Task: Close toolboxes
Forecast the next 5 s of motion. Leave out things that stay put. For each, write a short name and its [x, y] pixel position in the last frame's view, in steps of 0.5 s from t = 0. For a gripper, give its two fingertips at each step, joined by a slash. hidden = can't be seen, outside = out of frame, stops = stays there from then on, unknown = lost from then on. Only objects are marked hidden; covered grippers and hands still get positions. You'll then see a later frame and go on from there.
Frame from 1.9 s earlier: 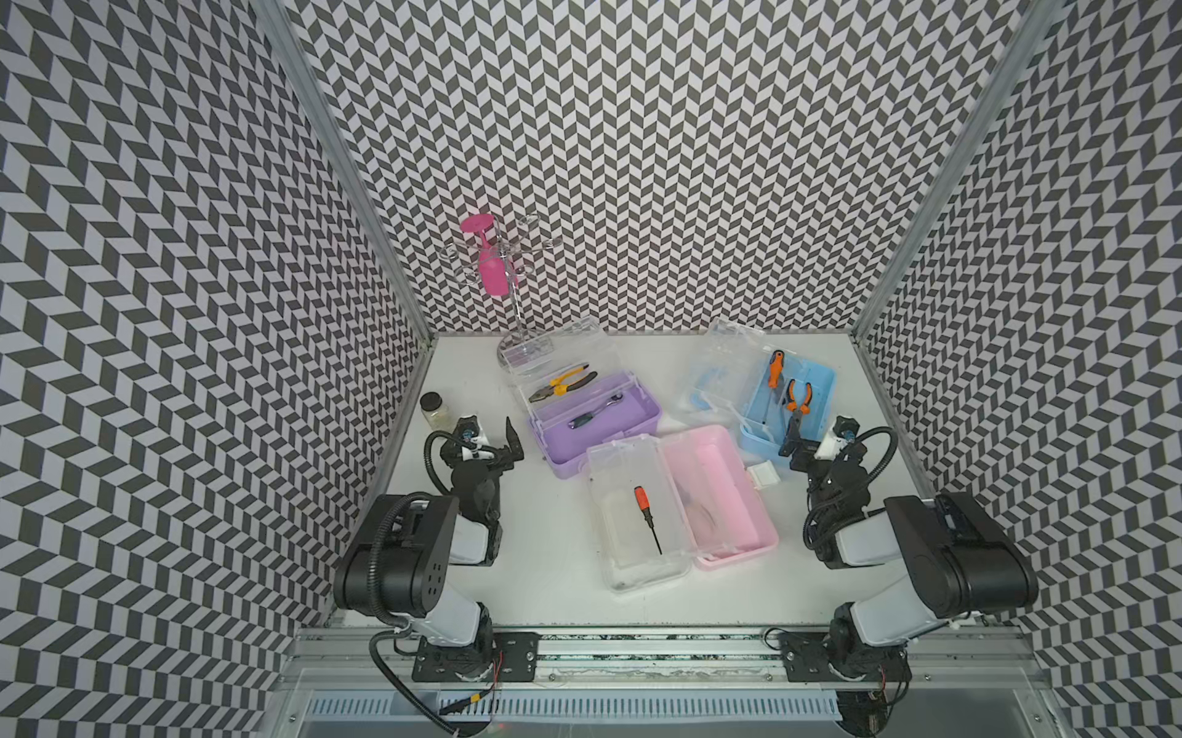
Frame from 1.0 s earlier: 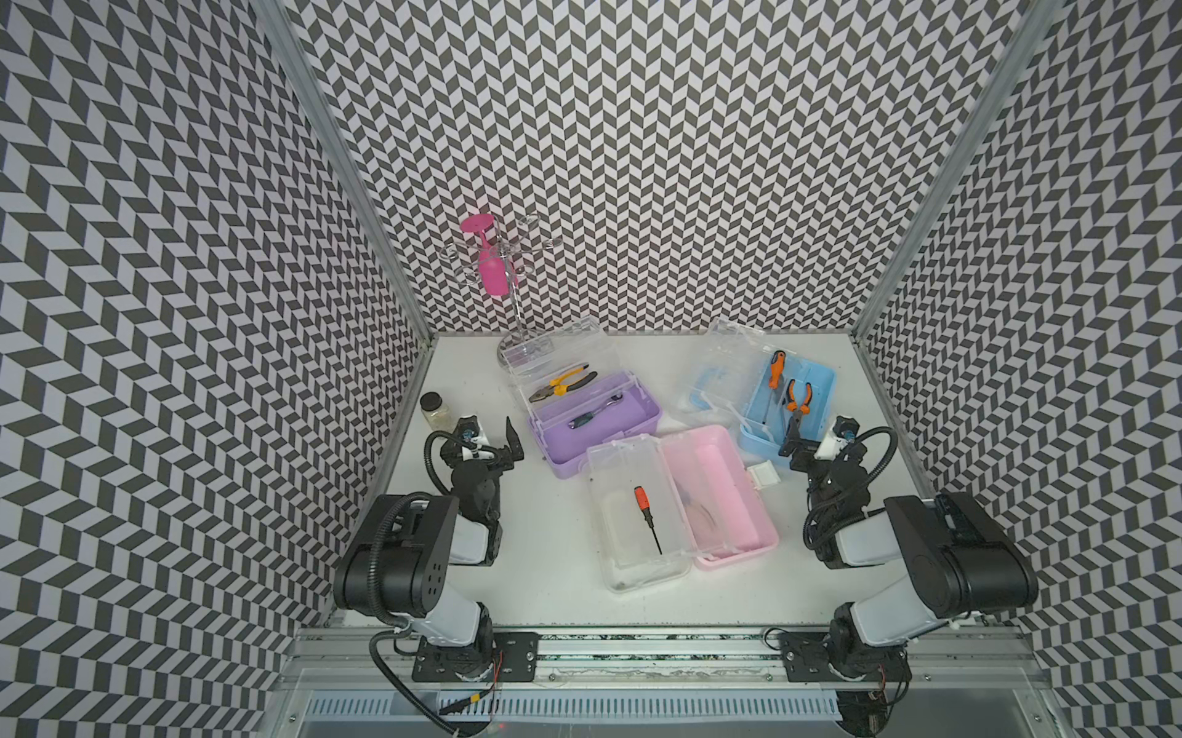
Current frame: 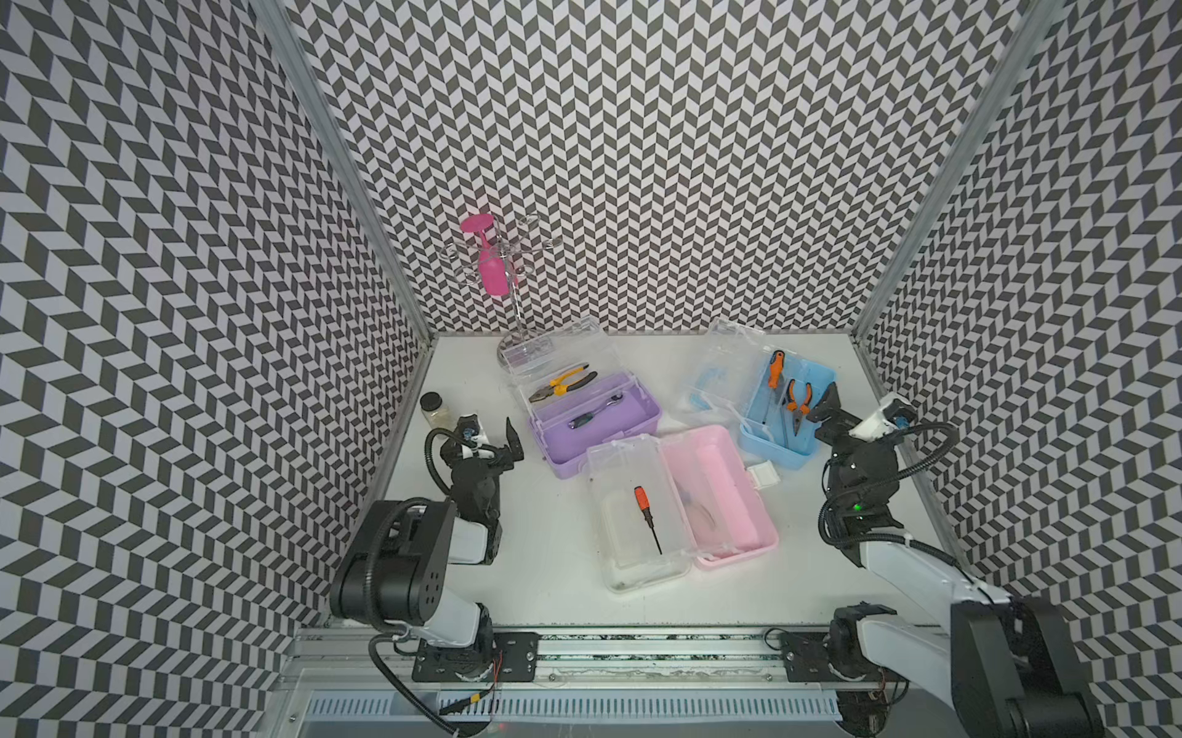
orange-handled screwdriver: [646, 515] [646, 515] [646, 515] [646, 515] [646, 515] [646, 513] [652, 510] [667, 508] [687, 503] stops
robot's left gripper: [461, 428]/[508, 420] [477, 400]/[520, 381] [556, 432]/[598, 419] [575, 461]/[617, 455] [585, 473]/[626, 467] [596, 465]/[636, 462] [603, 461]/[646, 461] [609, 457]/[654, 459] [627, 449]/[675, 455] stops
robot's right gripper: [833, 385]/[879, 409] [796, 390]/[833, 410] [755, 433]/[787, 448] [727, 472]/[760, 481] [722, 478]/[755, 484] [718, 482]/[751, 485] [716, 484]/[747, 486] stops

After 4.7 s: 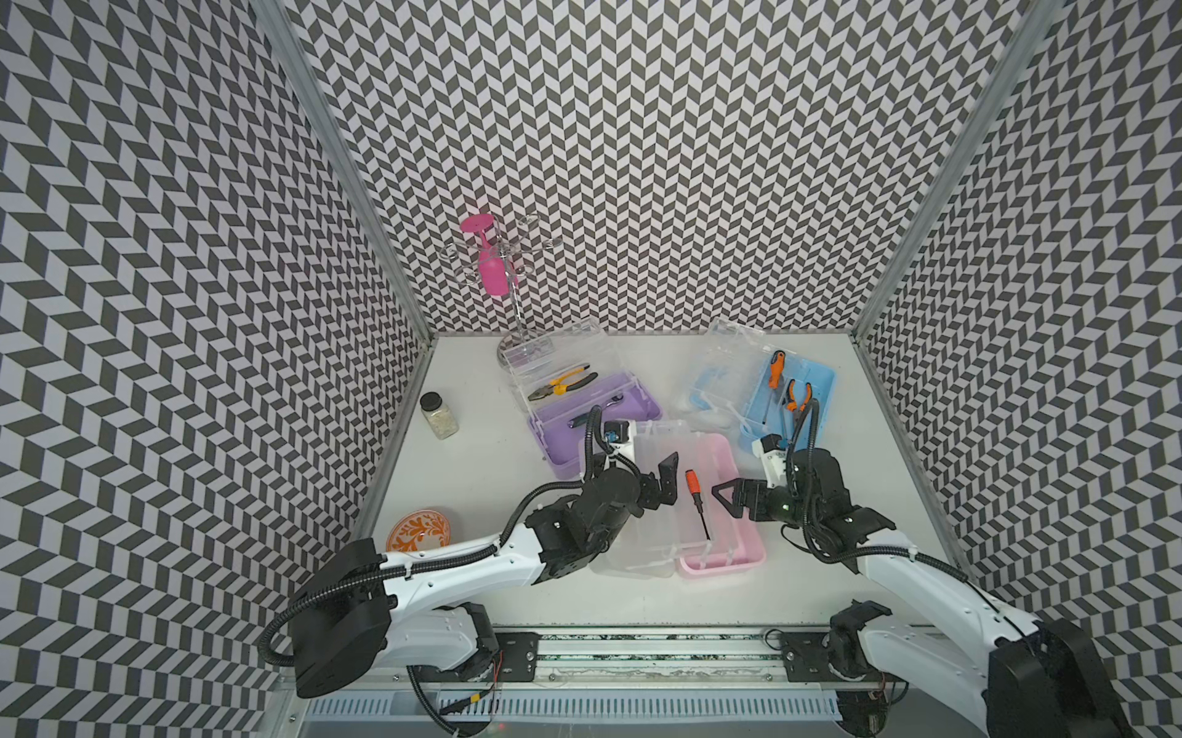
orange-handled screwdriver: [696, 500] [684, 503] [672, 506] [675, 504] [683, 504] [683, 504] [683, 503] [682, 502] [683, 502] [689, 502] [698, 502]
robot's left gripper: [629, 449]/[678, 456] [620, 434]/[670, 442] [582, 452]/[630, 456] [586, 492]/[626, 495] [616, 472]/[657, 483] [655, 456]/[700, 478] [626, 444]/[673, 462] [578, 484]/[620, 483] [591, 494]/[628, 490] [612, 474]/[651, 474] [641, 450]/[683, 456]

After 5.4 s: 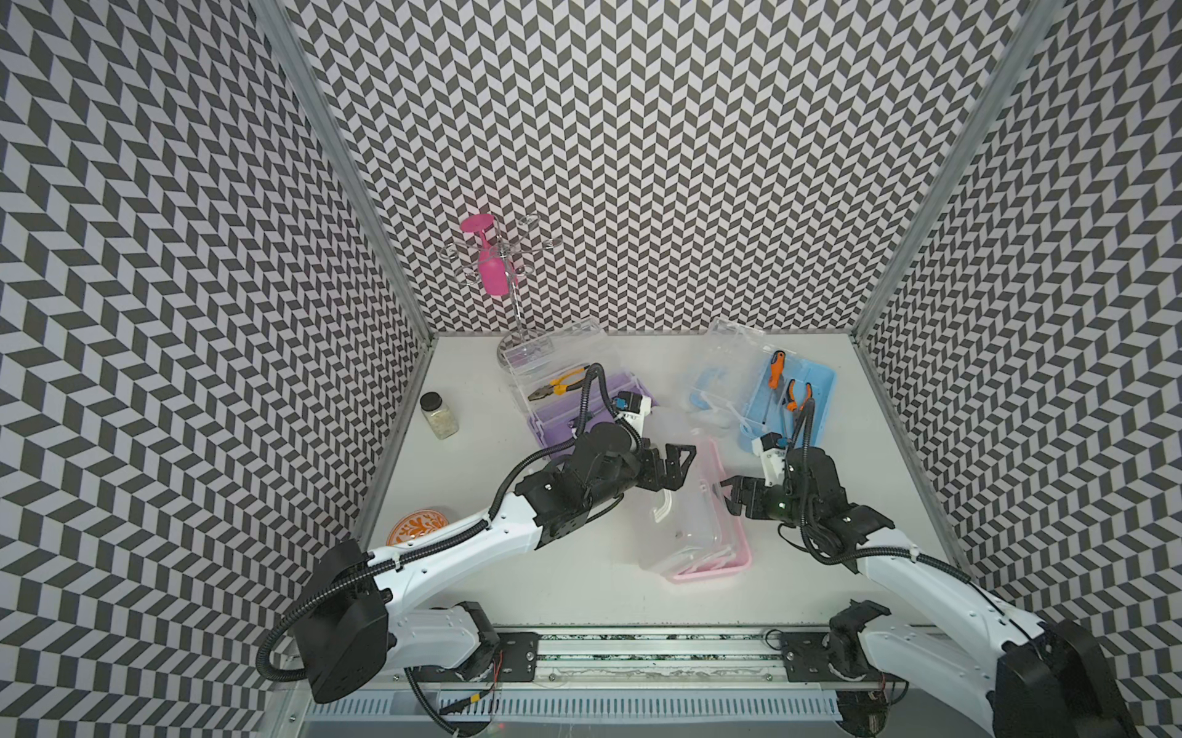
pink toolbox with clear lid: [696, 502] [698, 507] [695, 510] [690, 511] [663, 512] [644, 516] stops
robot's left gripper: [651, 442]/[695, 450] [667, 432]/[711, 442] [677, 436]/[722, 449] [675, 440]/[721, 454] [656, 450]/[702, 464] [630, 449]/[678, 461] [625, 462]/[673, 478] stops
robot's right gripper: [713, 488]/[742, 491] [725, 483]/[757, 488] [738, 484]/[774, 493] [736, 504]/[769, 513] [703, 512]/[733, 516] [680, 481]/[709, 485] [701, 493]/[733, 496] [701, 538]/[733, 538] [685, 536]/[718, 535] [694, 527]/[730, 529] [692, 534]/[728, 532]

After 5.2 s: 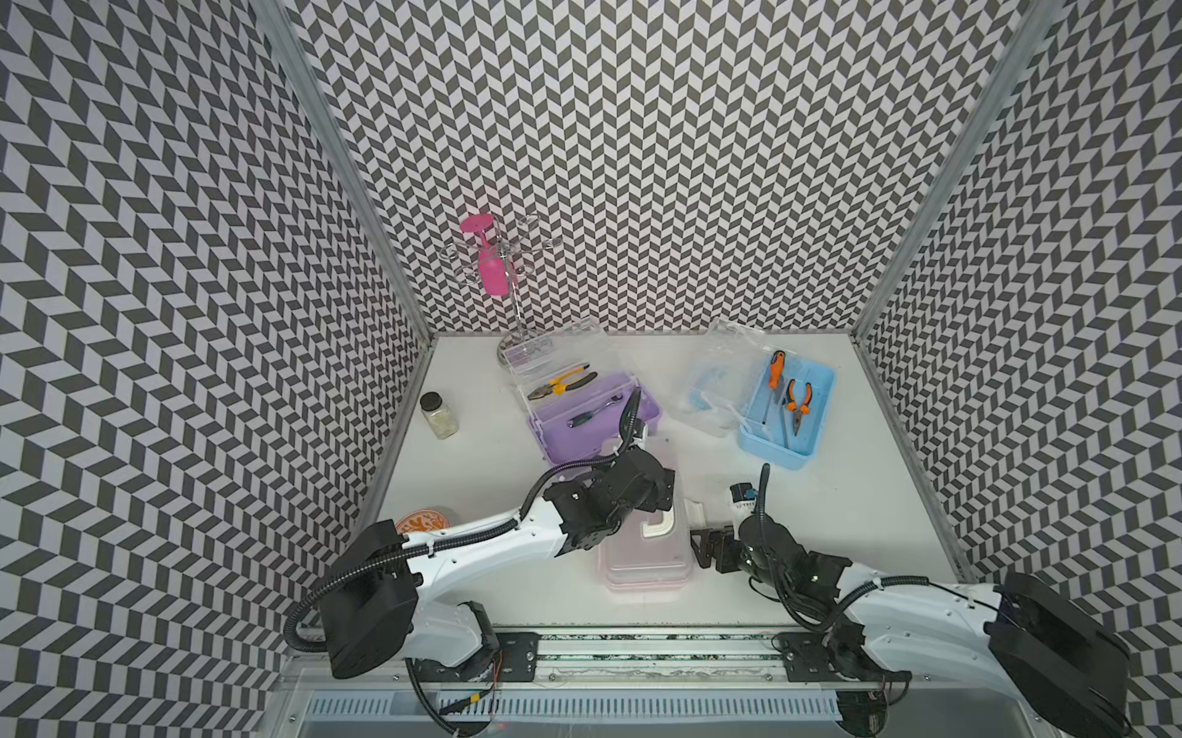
robot's right gripper: [688, 535]/[724, 532] [691, 527]/[730, 526] [697, 509]/[738, 511] [681, 507]/[715, 504] [672, 519]/[698, 515] [672, 520]/[695, 520] [681, 510]/[704, 512] [692, 522]/[719, 525] [678, 525]/[704, 526] stops

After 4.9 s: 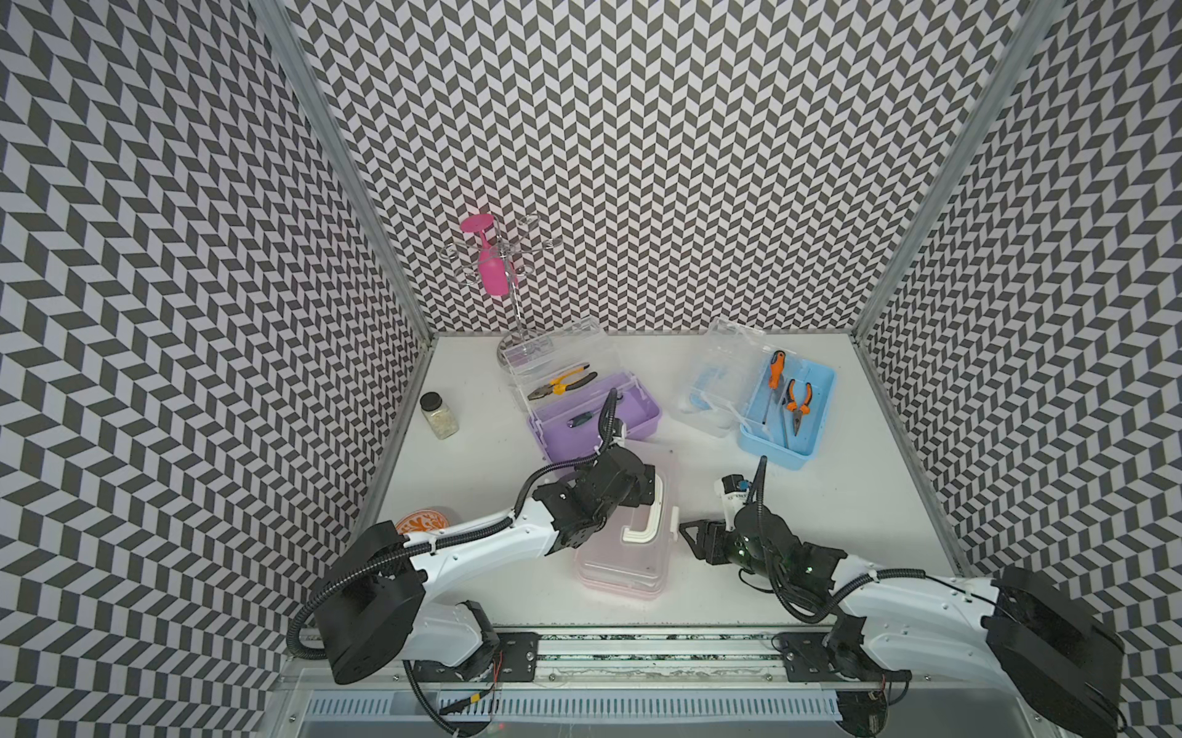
pink toolbox with clear lid: [628, 520] [628, 520] [630, 519] [630, 518] [630, 518] [630, 518] [630, 518] [629, 517] [626, 504] [620, 487] [615, 482]
purple toolbox with clear lid: [580, 397] [580, 397] [580, 397] [580, 397] [580, 397] [580, 397] [580, 397] [580, 397] [576, 389] [570, 377] [567, 373]
yellow-handled pliers: [563, 384] [563, 384] [563, 384] [563, 384] [563, 384] [563, 384] [563, 384] [563, 384] [560, 377] [553, 366] [550, 362]
small dark wrench: [597, 410] [597, 410] [597, 410] [597, 410] [597, 410] [597, 410] [597, 410] [597, 410] [593, 403] [585, 391] [582, 386]
chrome wire glass rack: [513, 288] [513, 288] [513, 288] [513, 288] [513, 288] [513, 288] [513, 288] [513, 288] [503, 288] [477, 291] [462, 293]
pink wine glass: [488, 256] [488, 256] [488, 256] [488, 256] [488, 256] [488, 256] [488, 256] [488, 256] [477, 255] [450, 254] [432, 255]
robot's left gripper: [604, 464]/[651, 470] [605, 464]/[652, 470] [607, 464]/[654, 470] [608, 464]/[655, 470] [607, 462]/[654, 469] [600, 445]/[649, 453] [576, 458]/[625, 464] [562, 452]/[610, 453] stops
robot's right gripper: [680, 528]/[702, 527] [680, 522]/[700, 522] [679, 527]/[697, 526] [676, 532]/[695, 531] [682, 521]/[708, 519] [674, 516]/[712, 503] [660, 501]/[701, 487] [647, 482]/[692, 468] [644, 466]/[690, 454] [631, 442]/[675, 434] [631, 444]/[673, 437]

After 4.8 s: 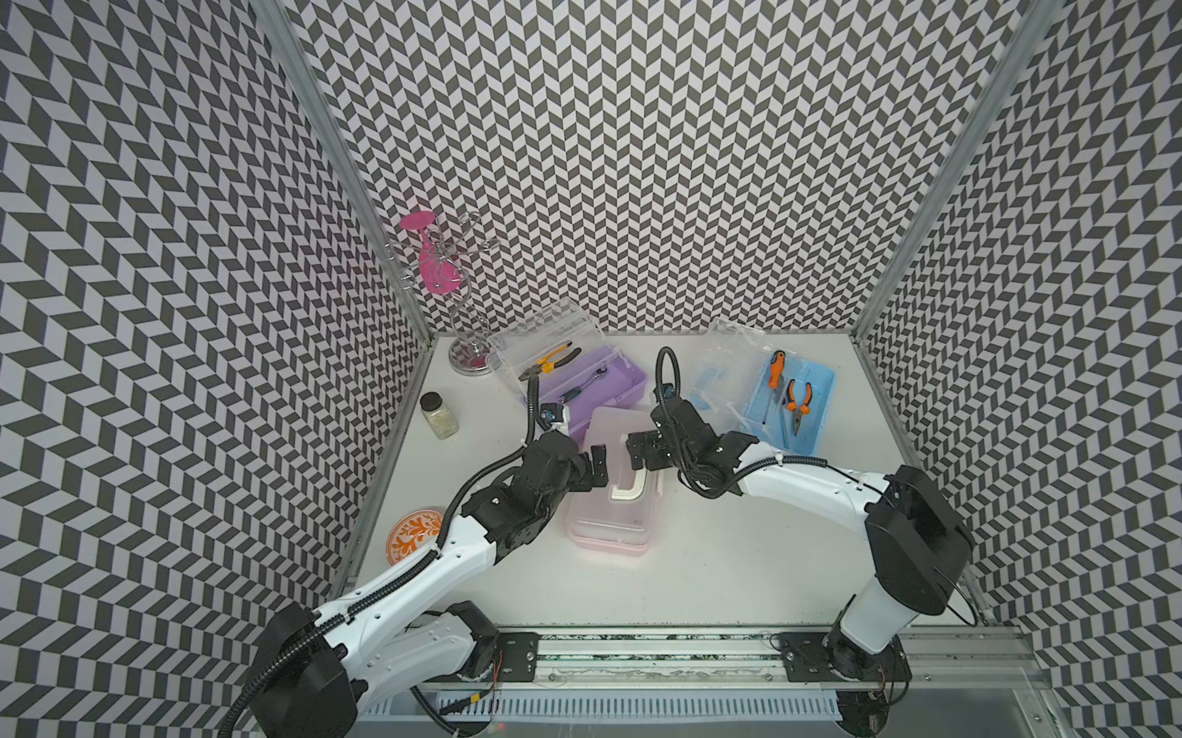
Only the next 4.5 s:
pink toolbox with clear lid: [615, 482] [615, 482] [593, 496] [561, 530] [549, 542] [541, 537] [534, 532] stops
robot's left gripper: [555, 448]/[603, 447] [555, 447]/[603, 446] [551, 432]/[600, 429] [548, 432]/[597, 429] [544, 430]/[594, 427] [538, 422]/[589, 418] [526, 416]/[578, 408] [536, 413]/[587, 407] stops
robot's right gripper: [631, 442]/[674, 435] [625, 462]/[664, 451] [605, 494]/[639, 479] [570, 526]/[603, 506] [552, 517]/[584, 503] [538, 495]/[569, 487] [526, 470]/[556, 463] [540, 446]/[571, 440] [582, 398]/[616, 398] [595, 404]/[630, 405]

